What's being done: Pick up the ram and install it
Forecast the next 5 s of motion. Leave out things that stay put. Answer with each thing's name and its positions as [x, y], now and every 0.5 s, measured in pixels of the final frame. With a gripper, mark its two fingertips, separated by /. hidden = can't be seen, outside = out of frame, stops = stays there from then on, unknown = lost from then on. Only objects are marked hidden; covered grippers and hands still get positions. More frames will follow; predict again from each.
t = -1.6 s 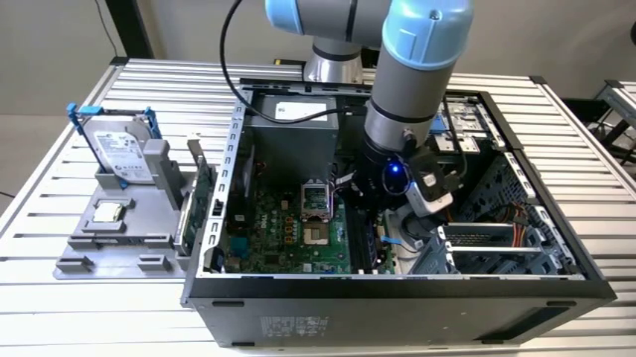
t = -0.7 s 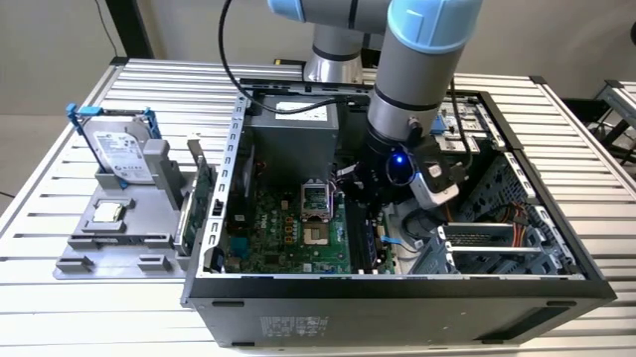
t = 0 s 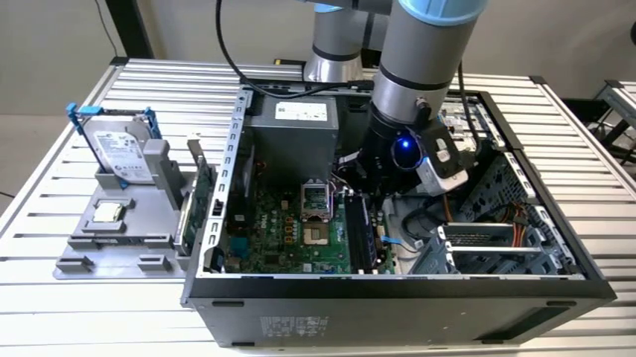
gripper: [402, 200]/[347, 200] [373, 205]/[373, 205] stops

